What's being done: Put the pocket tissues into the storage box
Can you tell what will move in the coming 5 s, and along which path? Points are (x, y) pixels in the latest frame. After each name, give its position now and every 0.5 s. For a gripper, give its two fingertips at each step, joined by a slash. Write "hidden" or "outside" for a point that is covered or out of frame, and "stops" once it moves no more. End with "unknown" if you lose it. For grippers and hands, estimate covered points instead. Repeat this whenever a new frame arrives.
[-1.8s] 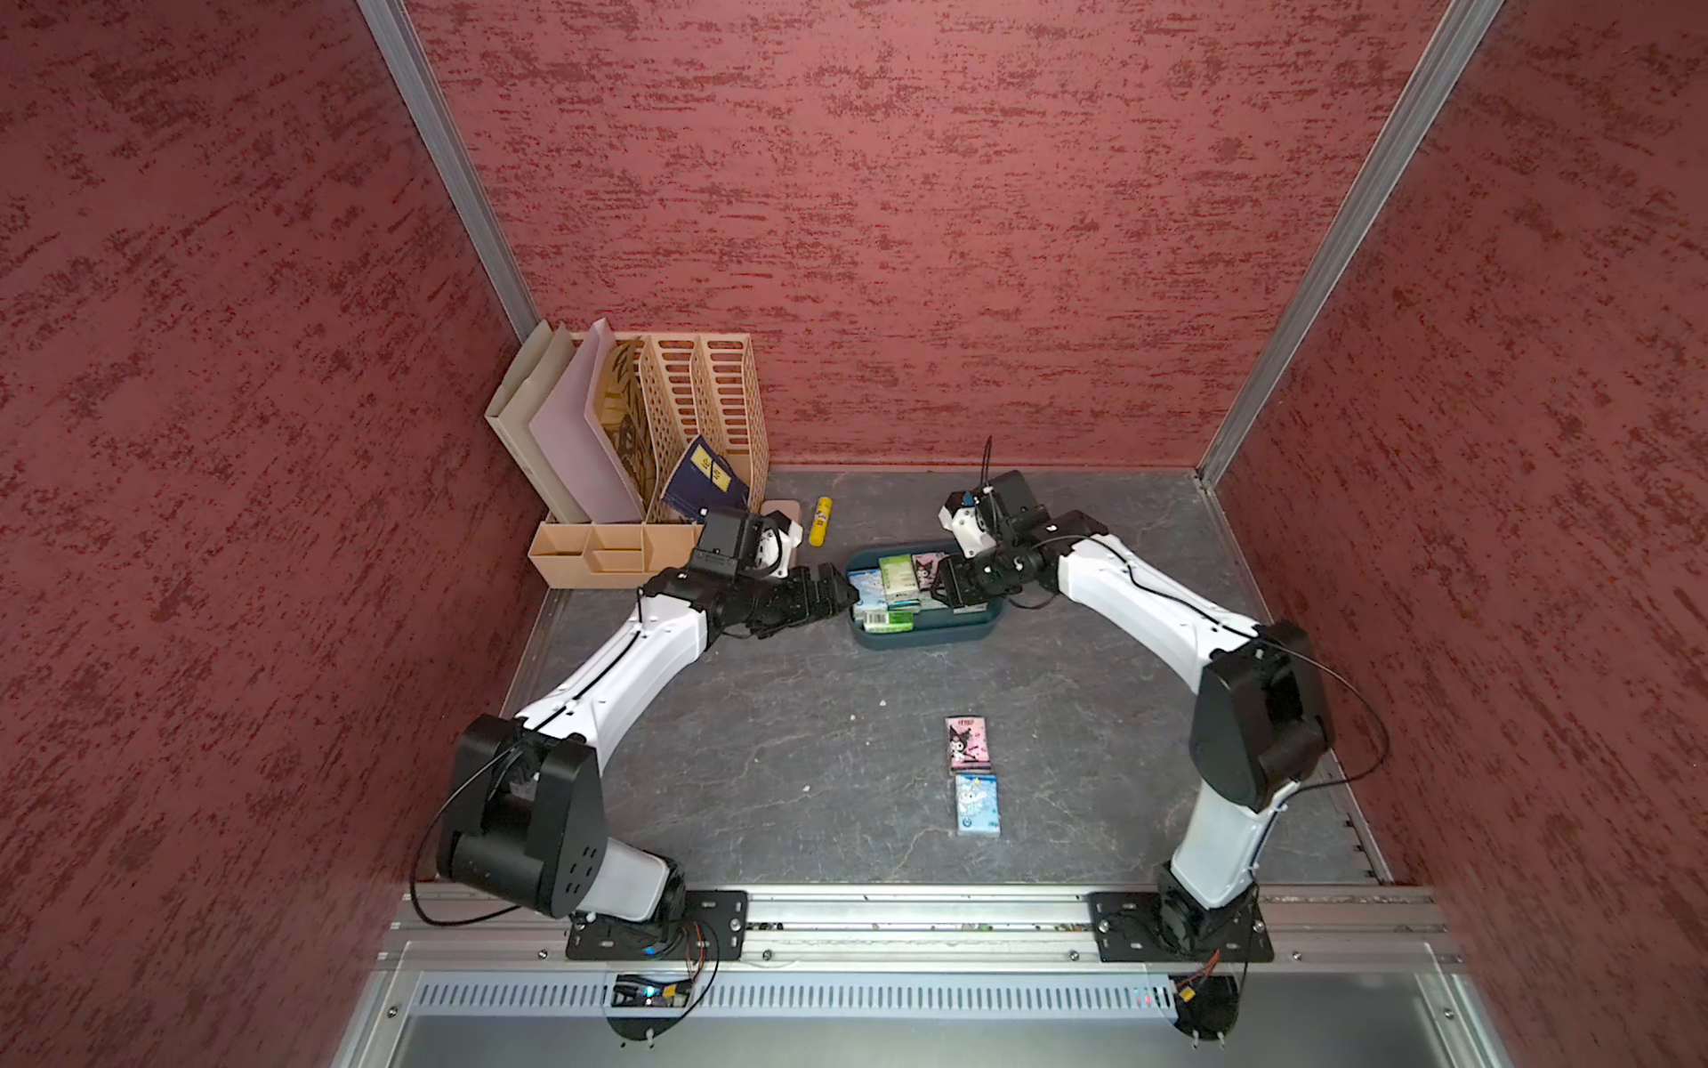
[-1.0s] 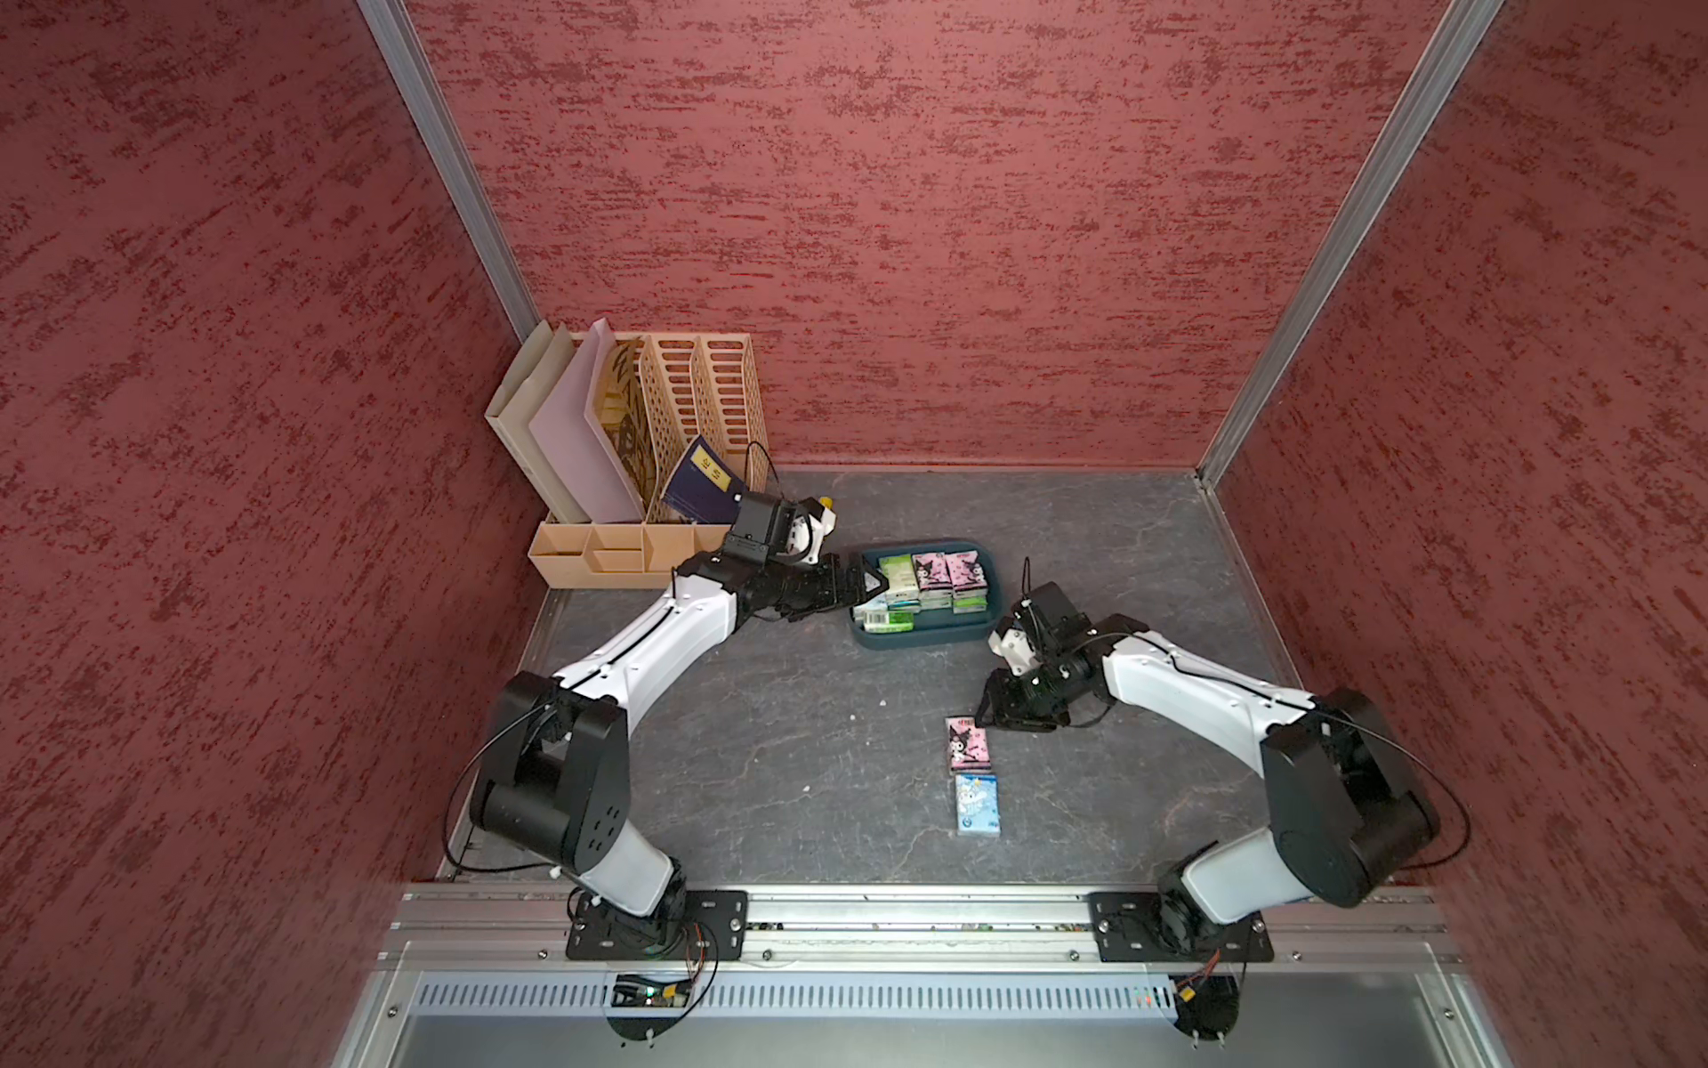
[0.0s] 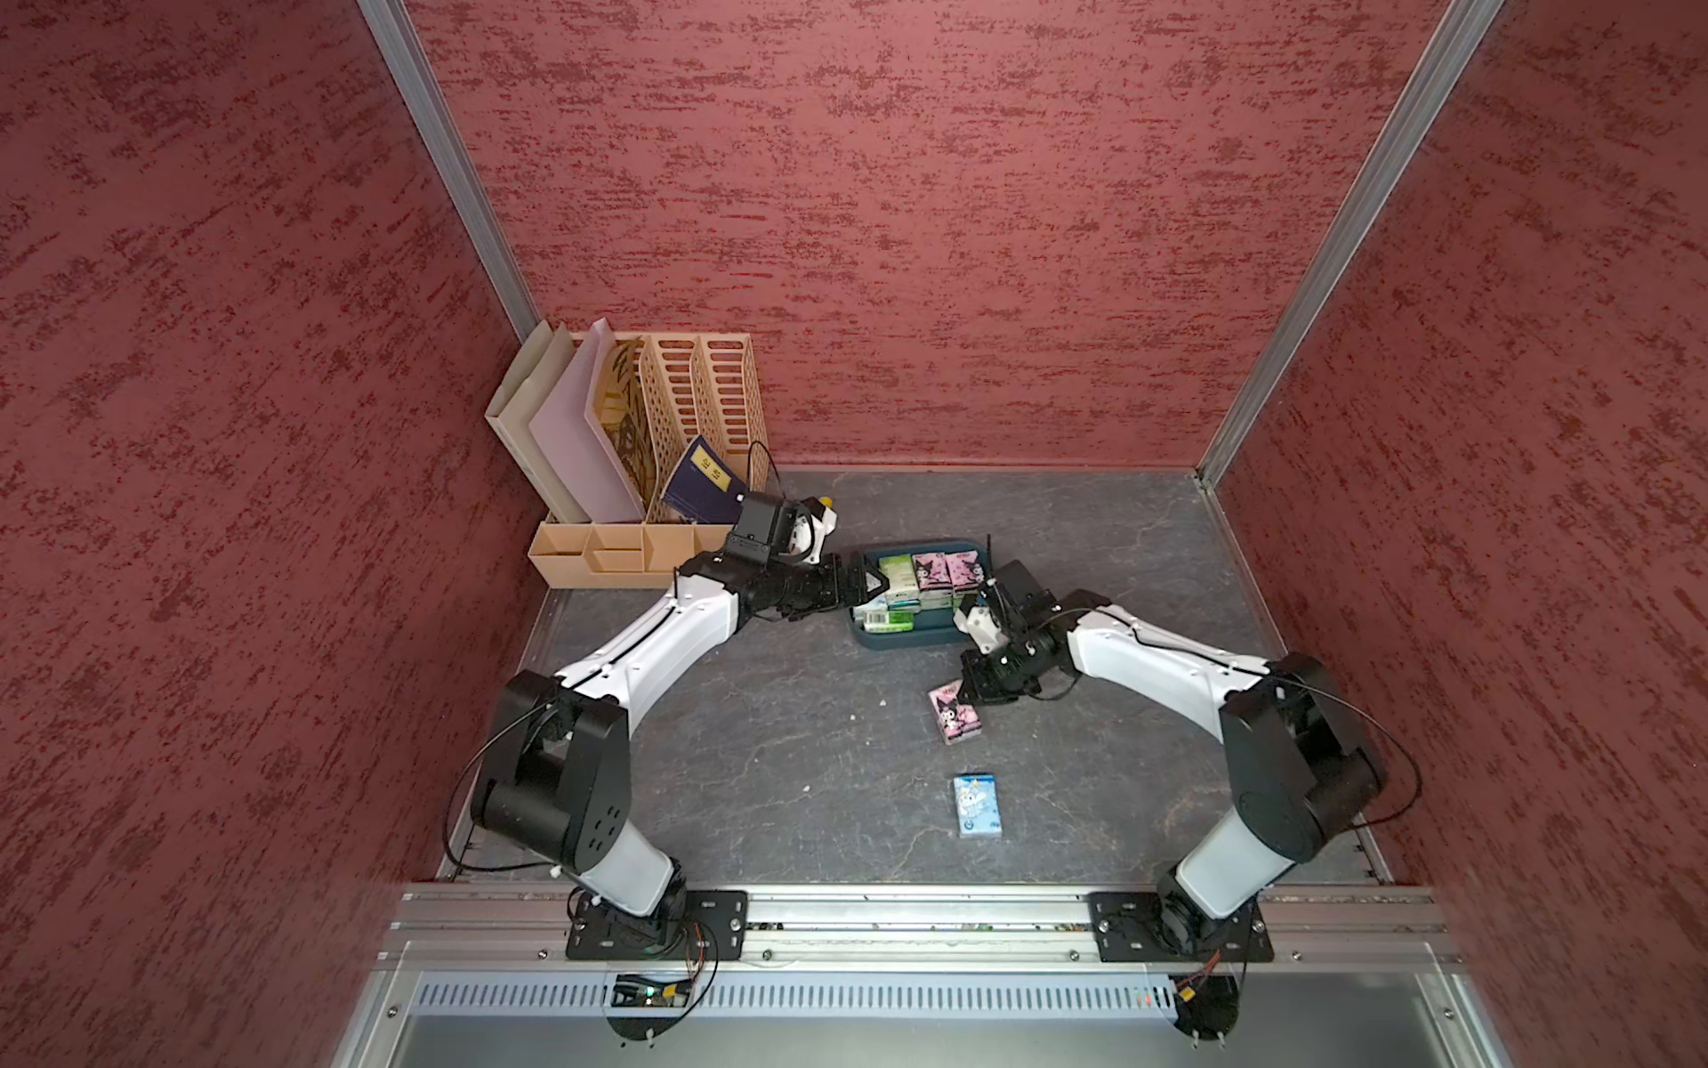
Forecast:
pink pocket tissue pack: (953, 710) (958, 637) (953, 591) (934, 599) (927, 609) stops
blue pocket tissue pack: (977, 804) (977, 804) (977, 804) (977, 804) (977, 804) (977, 804) (977, 804) (977, 804) (966, 804) (947, 622) (921, 566)
robot's left gripper: (838, 598)/(887, 585) (821, 604)/(871, 591) (815, 607)/(864, 593) (813, 607)/(863, 592) (807, 609)/(857, 594) (827, 600)/(878, 589) (870, 667)/(923, 664) (869, 710)/(922, 707) (869, 708)/(921, 704) (892, 634)/(927, 626) (889, 579)/(912, 571)
robot's right gripper: (961, 700)/(963, 700) (966, 593)/(968, 592) (962, 576)/(964, 574) (943, 597)/(944, 596) (931, 617)/(946, 600) (969, 601)/(995, 595) (992, 724)/(1020, 723) (975, 784)/(1000, 785) (977, 786)/(977, 786) (962, 605)/(962, 605) (938, 549)/(939, 549)

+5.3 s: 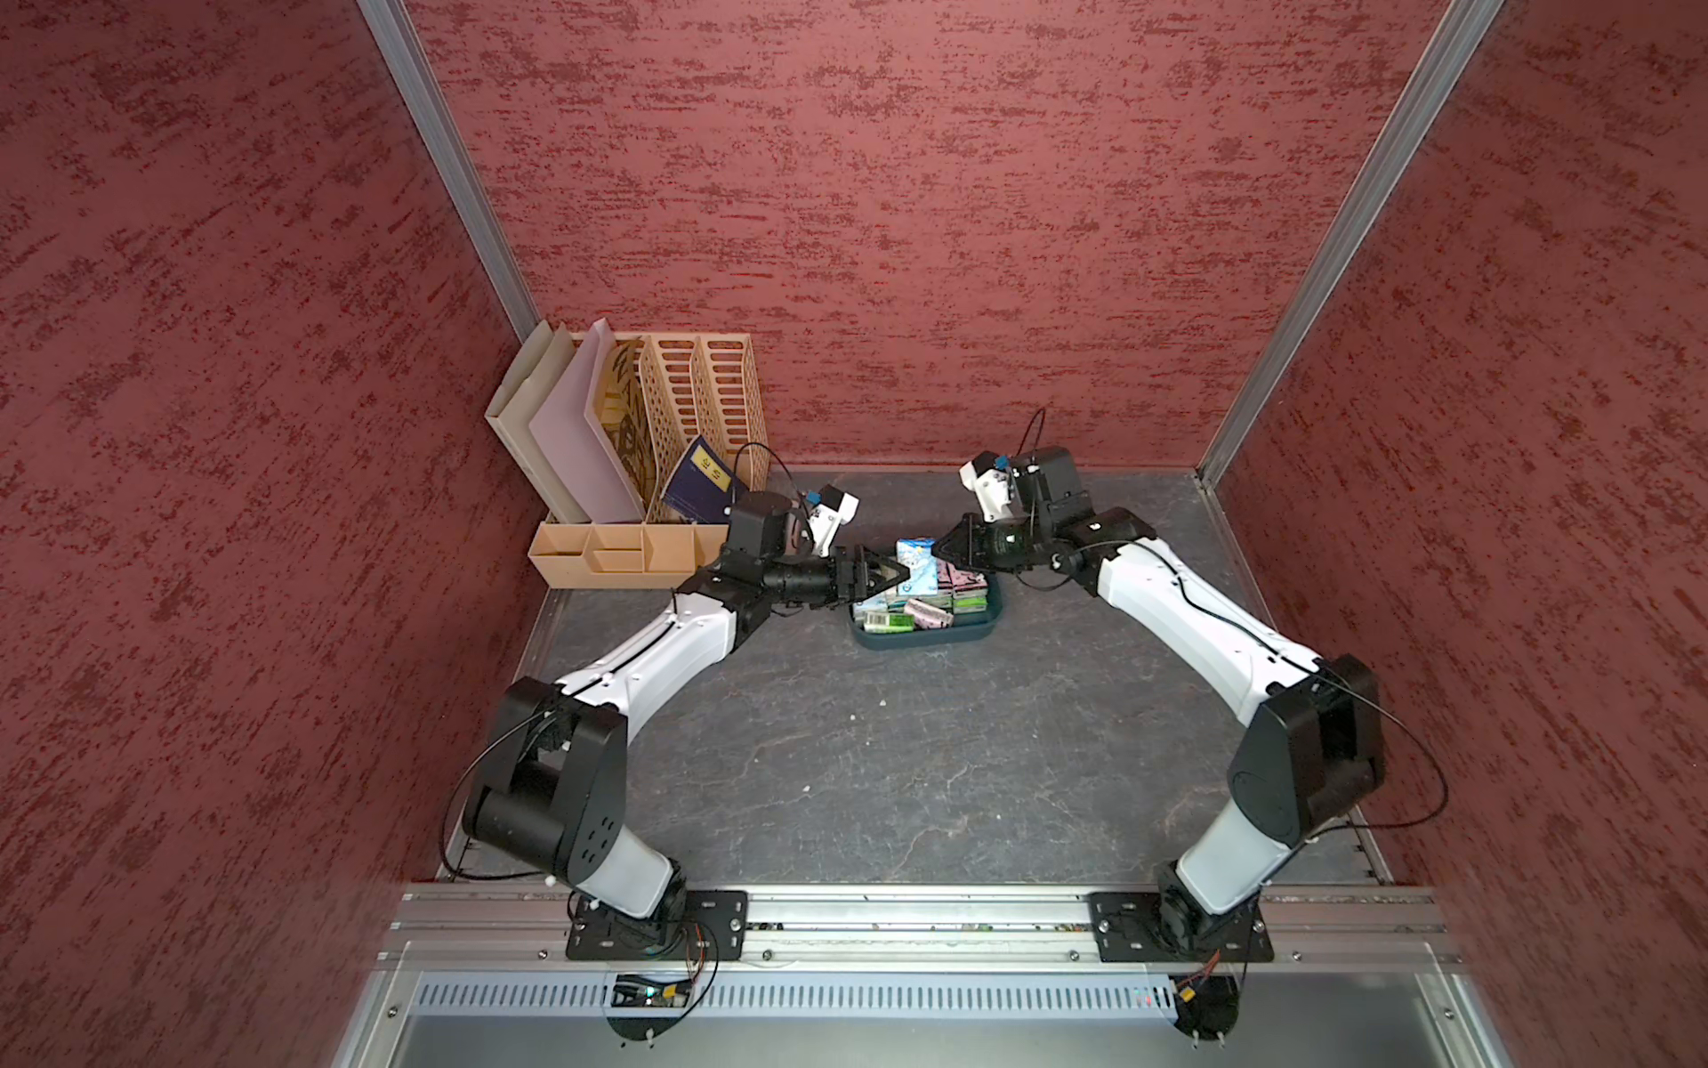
blue pocket tissue pack: (915, 566) (907, 561) (904, 562) (902, 557) (915, 549) (958, 575) (979, 596) (969, 603) stops
robot's left gripper: (885, 582)/(907, 574) (886, 579)/(904, 572) (895, 576)/(898, 575) (893, 576)/(895, 575) (890, 570)/(903, 560) (828, 582)/(864, 560) (826, 590)/(863, 567) (827, 589)/(863, 567) (817, 587)/(854, 566) (717, 557)/(771, 539) (652, 640)/(714, 623)
robot's right gripper: (934, 550)/(935, 550) (926, 545)/(927, 545) (921, 547)/(923, 547) (910, 555)/(928, 561) (908, 550)/(911, 551) (976, 570)/(982, 568) (982, 579)/(987, 574) (967, 593)/(971, 588) (960, 613)/(977, 591) (961, 547)/(1012, 519) (1040, 558)/(1106, 551)

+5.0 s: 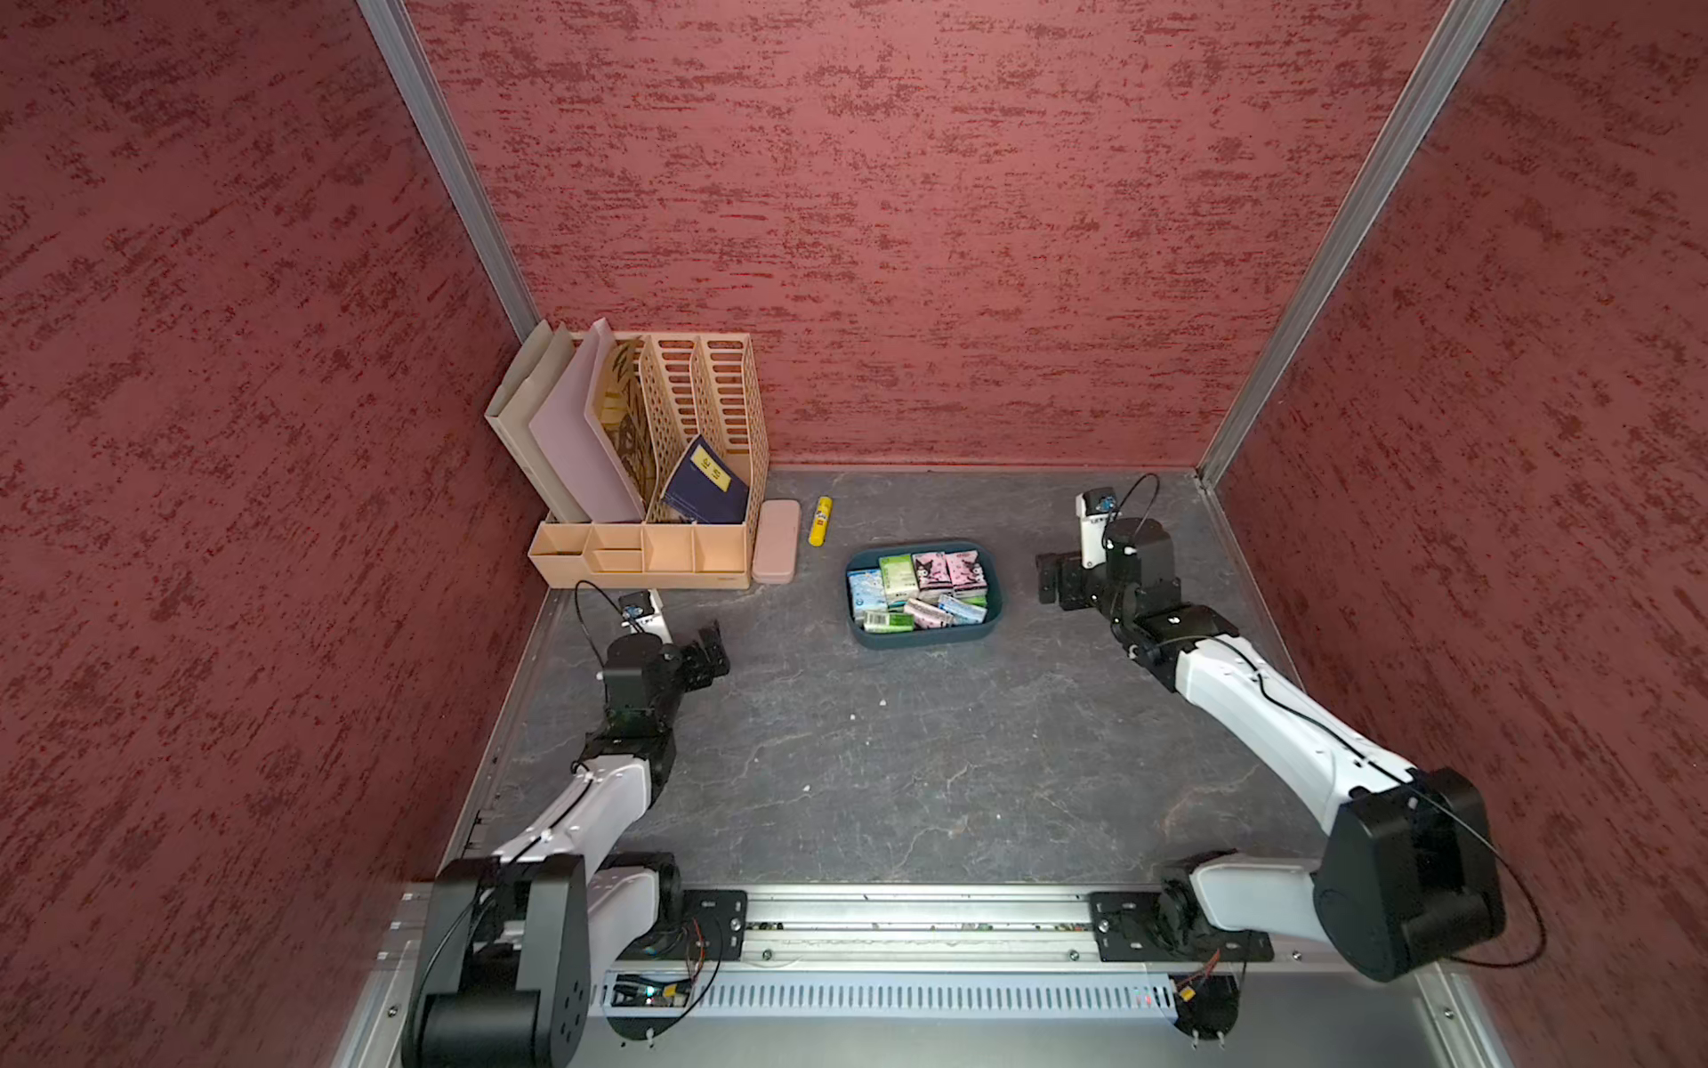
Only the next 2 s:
robot's left gripper: (652, 640)/(714, 623) (658, 614)/(720, 606) (665, 590)/(728, 586) (666, 593)/(728, 589) unknown
robot's right gripper: (1040, 558)/(1106, 551) (1085, 595)/(1151, 599) stops

